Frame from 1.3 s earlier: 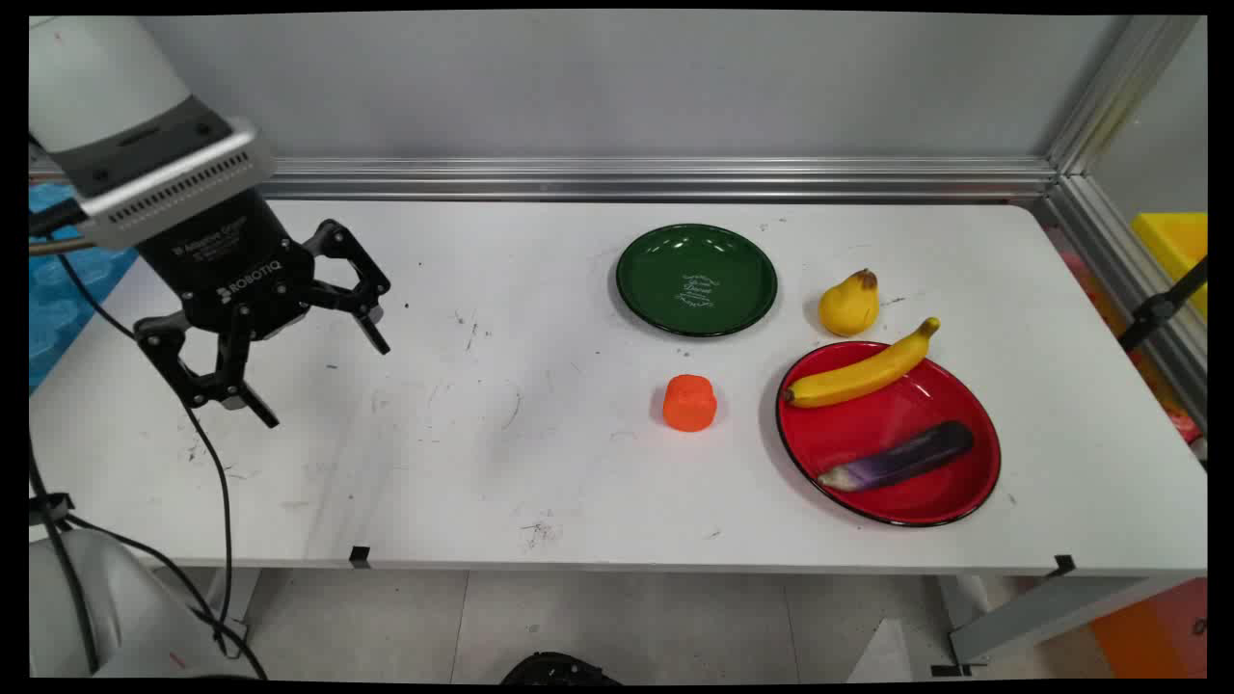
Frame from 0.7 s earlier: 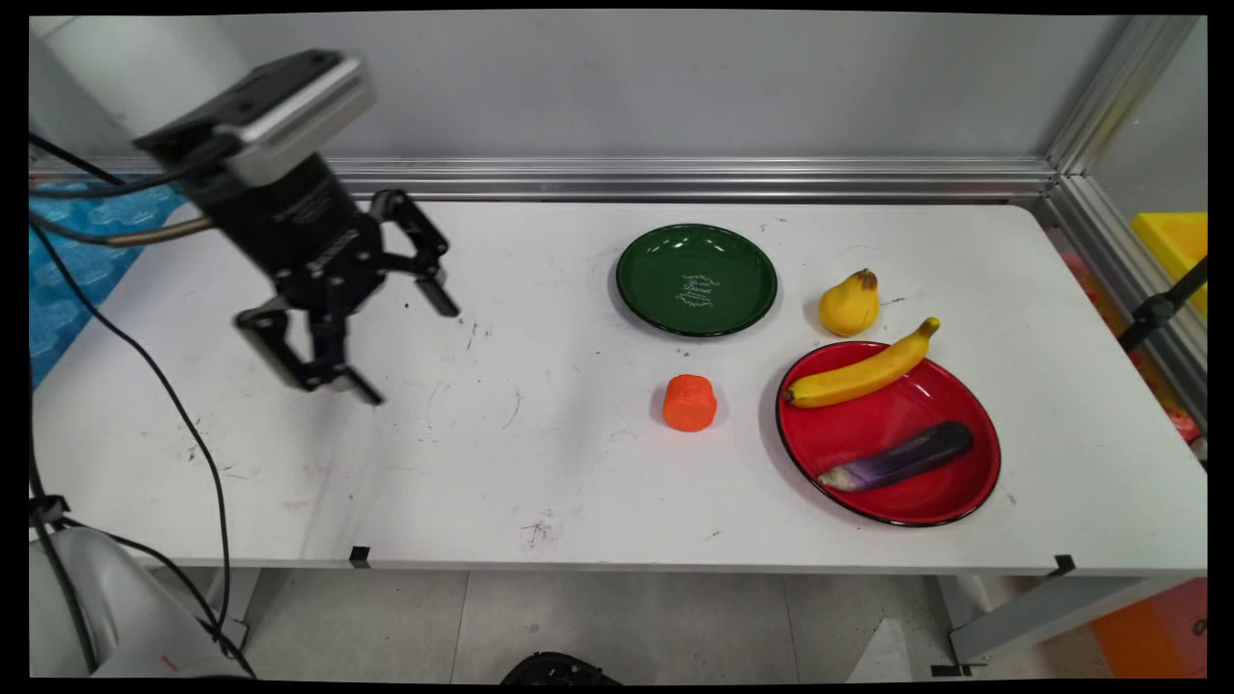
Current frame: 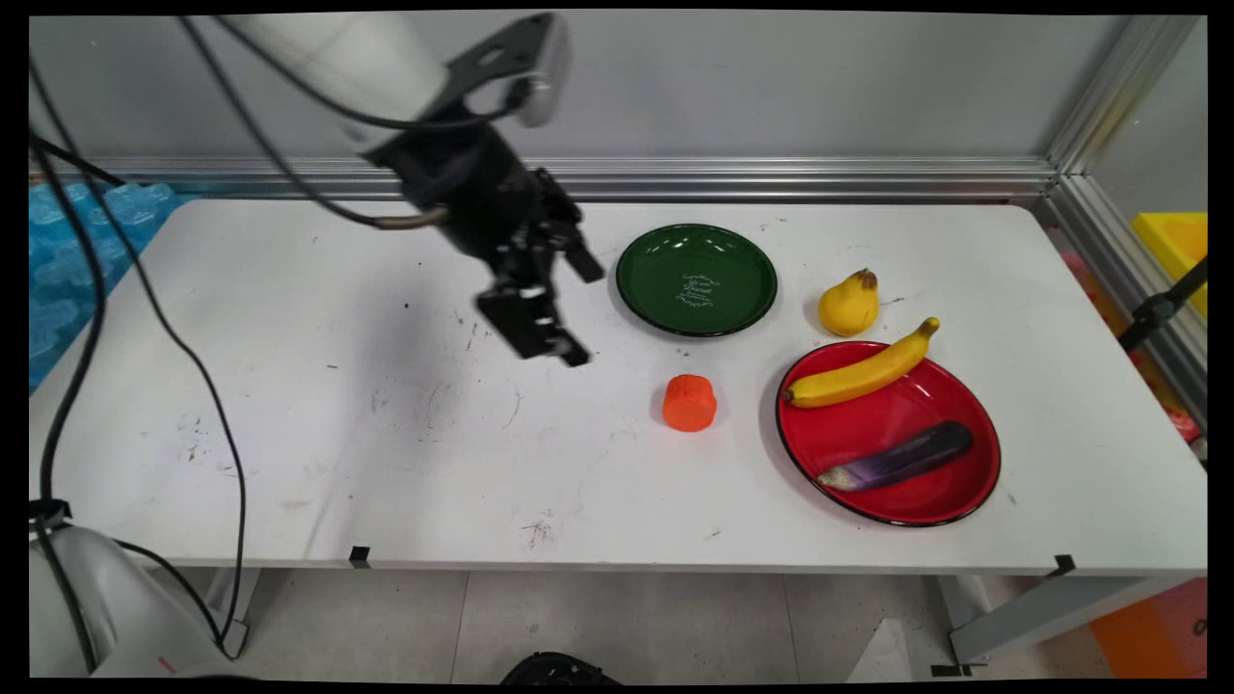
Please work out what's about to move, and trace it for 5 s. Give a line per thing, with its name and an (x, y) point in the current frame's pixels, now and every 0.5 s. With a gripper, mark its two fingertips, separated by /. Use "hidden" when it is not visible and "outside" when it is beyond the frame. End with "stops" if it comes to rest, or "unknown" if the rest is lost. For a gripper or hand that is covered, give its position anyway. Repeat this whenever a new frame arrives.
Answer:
purple eggplant: (900, 457) (900, 457) (900, 457) (900, 456) (899, 456) (899, 455) (890, 444) (878, 427) (866, 411) (779, 391) (702, 406)
gripper: (580, 360)/(596, 276) (693, 387)/(690, 305) (805, 413)/(784, 335) (864, 435)/(838, 366) (887, 454)/(865, 397) (910, 472)/(891, 429) (906, 468)/(889, 429) (888, 453)/(873, 413) (870, 438)/(856, 397) (764, 415)/(765, 377) (676, 427)/(692, 390)

